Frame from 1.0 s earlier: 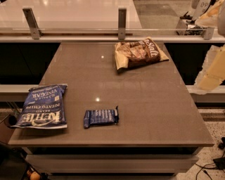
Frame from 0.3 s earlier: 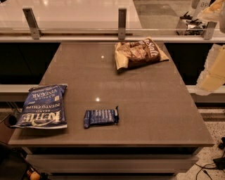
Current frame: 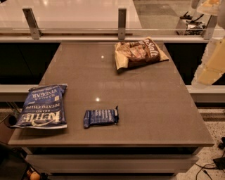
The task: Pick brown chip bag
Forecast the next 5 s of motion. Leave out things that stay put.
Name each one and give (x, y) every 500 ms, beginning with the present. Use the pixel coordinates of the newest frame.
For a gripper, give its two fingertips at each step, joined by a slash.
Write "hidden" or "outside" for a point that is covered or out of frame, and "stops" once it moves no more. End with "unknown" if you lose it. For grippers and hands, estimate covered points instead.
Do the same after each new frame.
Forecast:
robot gripper with yellow fingers: (198, 86)/(198, 10) (188, 71)/(189, 6) (176, 59)/(178, 7) (168, 57)/(171, 14) (162, 56)/(165, 17) (156, 56)/(160, 19) (148, 56)/(153, 22) (141, 60)/(146, 30) (136, 64)/(141, 37) (132, 67)/(135, 44) (131, 65)/(134, 48)

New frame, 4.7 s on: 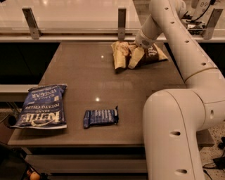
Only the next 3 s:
brown chip bag: (138, 54) (136, 53) (135, 53) (135, 51) (134, 47) (136, 36) (137, 26)
robot gripper with yellow fingers: (131, 67)/(134, 45) (131, 64)/(133, 49) (131, 63)/(133, 51) (131, 61)/(133, 50) (133, 54)/(134, 45) (135, 45)/(136, 35) (137, 36)/(138, 25)

